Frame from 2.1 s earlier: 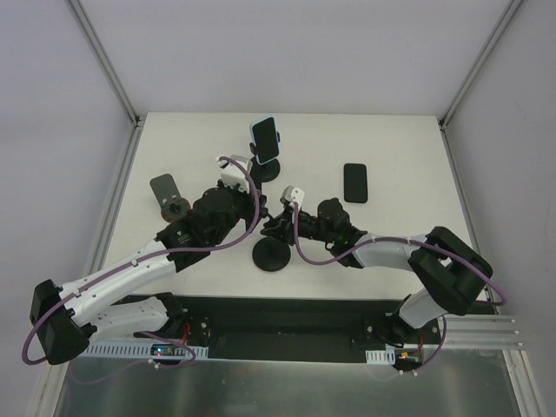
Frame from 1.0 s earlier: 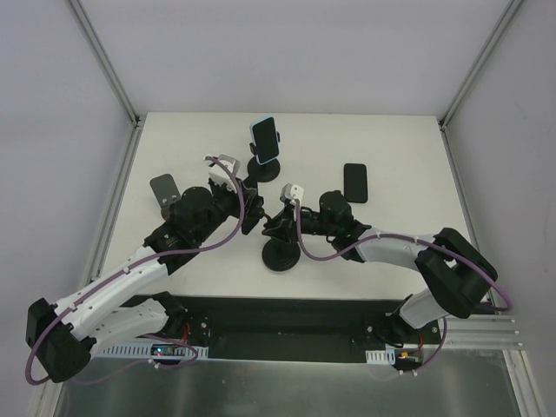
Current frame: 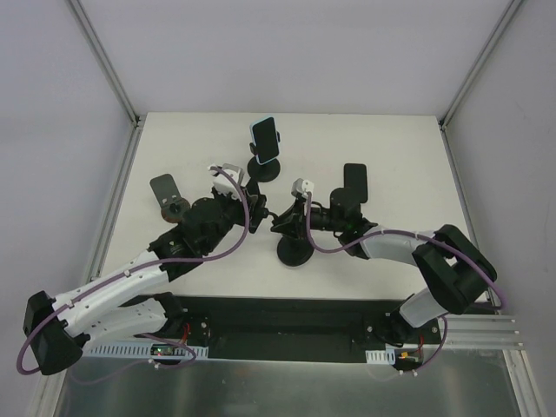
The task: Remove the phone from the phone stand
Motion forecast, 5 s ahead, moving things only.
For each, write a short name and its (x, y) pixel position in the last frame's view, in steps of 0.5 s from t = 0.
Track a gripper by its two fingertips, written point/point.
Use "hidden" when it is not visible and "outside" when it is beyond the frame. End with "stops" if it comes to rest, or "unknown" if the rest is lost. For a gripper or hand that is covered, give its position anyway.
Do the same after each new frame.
black phone: (255, 205) (259, 205) hidden hidden hidden hidden hidden (250, 199) (259, 202) (265, 202) (278, 199)
black clamp phone stand with jointed neck: (285, 235) (285, 227) (285, 226) (285, 226) (285, 226) (285, 226) (283, 223) (270, 219) (278, 223) (285, 225) (298, 222)
robot's left gripper: (254, 194)/(257, 195) (258, 191)/(261, 191) (258, 192)/(262, 192) (260, 191)/(263, 191) (261, 191)/(264, 191) (260, 191)/(263, 190) (260, 187)/(263, 187) (245, 183)/(249, 183) (261, 190)/(264, 190) (262, 189)/(265, 190) (275, 192)/(278, 193)
robot's right gripper: (272, 225)/(273, 221) (287, 215)/(304, 196) (279, 219)/(296, 216) (271, 217)/(283, 220) (266, 218)/(274, 222) (264, 219)/(265, 220) (267, 221)/(269, 222) (280, 227)/(281, 227) (262, 218)/(268, 222) (262, 219)/(263, 220) (278, 219)/(280, 221)

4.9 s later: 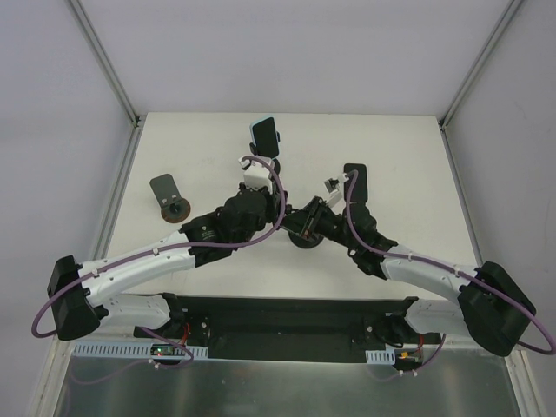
black phone: (277, 199) (284, 196) (255, 206) (246, 207) (249, 206) (252, 208) (252, 207) (249, 207) (283, 165) (379, 140) (399, 163)
black clamp phone stand with jointed neck: (297, 222) (306, 217) (316, 191) (315, 187) (318, 190) (318, 196) (316, 192) stops
robot's left gripper: (274, 192)/(277, 193) (277, 190)/(280, 191) (241, 192)/(244, 193) (242, 194)/(246, 195) (245, 197)/(248, 196) (247, 200)/(250, 199) (246, 202)/(249, 201) (227, 199)/(247, 193) (174, 165)/(213, 164) (176, 174)/(217, 183) (179, 175)/(218, 184)
robot's right gripper: (277, 220)/(279, 221) (285, 217)/(287, 218) (301, 206)/(301, 207) (294, 213)/(297, 213) (268, 247)/(284, 218) (250, 245)/(268, 216) (252, 218)/(258, 211) (259, 217)/(261, 215) (291, 184)/(293, 182) (376, 148)/(379, 148) (398, 169)/(400, 170)

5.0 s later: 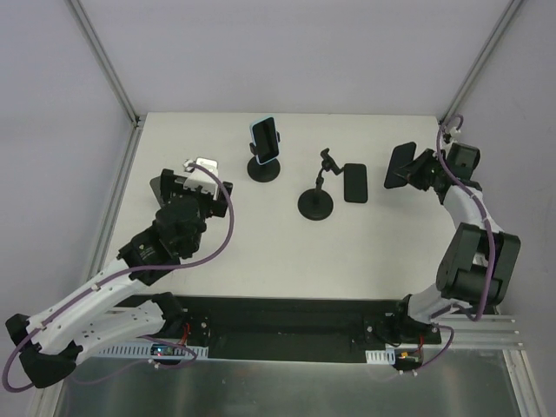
black phone: (400, 165) (385, 176) (383, 183) stops
black clamp phone stand with jointed neck: (318, 189) (318, 189) (318, 189) (318, 189) (318, 189) (318, 189) (318, 189) (318, 189) (318, 189) (296, 205) (216, 186)
robot's left gripper: (180, 175)/(218, 184) (175, 176)/(213, 183) (174, 175)/(212, 183) (175, 175)/(212, 183) (175, 175)/(212, 183) (181, 175)/(217, 184) (222, 179)/(254, 196) (288, 168)/(315, 181) (321, 172)/(328, 175) (301, 186)/(301, 186) (212, 168)/(213, 168)
robot's right gripper: (396, 171)/(398, 172) (383, 182)/(385, 183) (379, 189)/(386, 193) (385, 187)/(395, 192) (381, 182)/(393, 189) (372, 164)/(394, 170) (348, 181)/(373, 178) (392, 210)/(427, 204) (393, 224)/(429, 222) stops

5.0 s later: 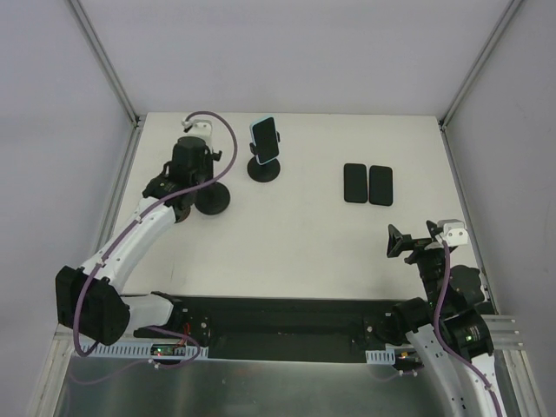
black clamp phone stand with jointed neck: (210, 184) (199, 178) (202, 175) (202, 175) (202, 175) (202, 175) (202, 175) (202, 175) (202, 175) (202, 175) hidden
phone in light blue case: (265, 140) (265, 140) (265, 140) (265, 140) (265, 140) (266, 141) (269, 146) (287, 186) (292, 194) stops
black round-base phone stand: (264, 160) (264, 160) (264, 160) (264, 160) (264, 160) (264, 160) (262, 166) (277, 204) (280, 213) stops
robot's left gripper: (208, 167)/(209, 167) (192, 159)/(193, 159) (194, 156)/(198, 156) (178, 144)/(209, 143) (224, 122)/(254, 128) (252, 123)/(268, 127) (267, 137)/(269, 137) (284, 180)/(286, 180) (286, 188)/(289, 189) (270, 181)/(298, 187) (232, 171)/(265, 173)
robot's right gripper: (391, 225)/(427, 221) (390, 225)/(426, 221) (389, 225)/(426, 220) (388, 225)/(424, 221) (388, 224)/(423, 219) (387, 224)/(422, 219) (385, 225)/(421, 219) (382, 226)/(417, 219) (373, 226)/(406, 216) (359, 223)/(387, 214) (326, 212)/(353, 203)

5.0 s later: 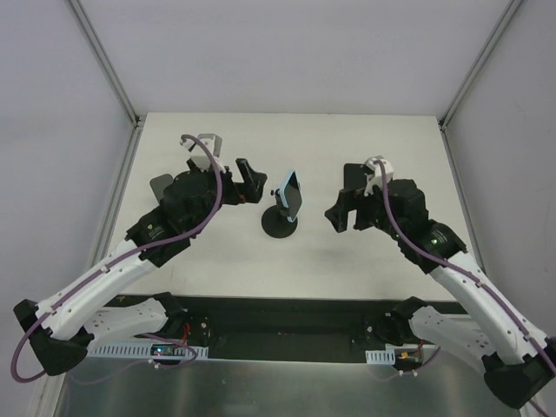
phone in light blue case: (292, 195) (292, 195) hidden hidden (284, 199) (287, 200) (290, 202) (290, 200) (288, 202) (289, 203) (290, 209)
black round-base phone stand: (280, 214) (280, 214) (280, 214) (279, 218) (277, 224) (277, 225) (277, 226) (277, 226) (276, 228) (275, 232) (274, 240)
robot's left gripper: (233, 170)/(266, 173) (208, 202)/(238, 200) (211, 203)/(241, 202) (228, 201)/(256, 211) (255, 198)/(277, 214) (271, 204)/(285, 216) (281, 210)/(285, 214) (280, 212)/(285, 217) (277, 212)/(283, 217) (272, 213)/(278, 217) (272, 218)/(278, 222)
robot's right gripper: (327, 212)/(354, 203) (278, 191)/(312, 176) (274, 192)/(300, 181) (290, 196)/(293, 194) (289, 202)/(292, 199) (289, 202)/(291, 199) (284, 204)/(291, 198) (278, 200)/(287, 194) (279, 199)/(283, 197) (282, 203)/(285, 201) (287, 208)/(290, 206)

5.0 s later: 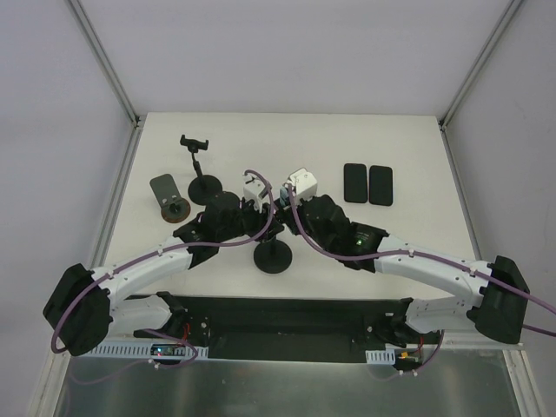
phone in light blue case: (290, 208) (285, 211) (283, 210) (286, 208) (286, 210) (286, 217) (288, 218) (302, 207) hidden hidden hidden
black round-base phone stand: (275, 240) (268, 244) (270, 243) (275, 242) (275, 242) (274, 248) (272, 254) (278, 256) (270, 246) (246, 213) (232, 199)
robot's left gripper: (273, 218)/(279, 221) (266, 219)/(272, 223) (258, 217)/(276, 230) (270, 209)/(285, 222) (276, 218)/(282, 222) (274, 223)/(279, 228) (273, 225)/(279, 229) (279, 234)/(285, 239) (270, 224)/(276, 228) (241, 182)/(248, 184) (219, 172)/(240, 176)
robot's right gripper: (287, 208)/(290, 206) (285, 206)/(288, 205) (283, 207)/(286, 206) (282, 208)/(284, 206) (285, 212)/(287, 210) (287, 216)/(290, 215) (289, 215)/(292, 214) (317, 200)/(320, 199) (325, 198)/(328, 197) (336, 203)/(339, 202) (339, 203)/(342, 202)

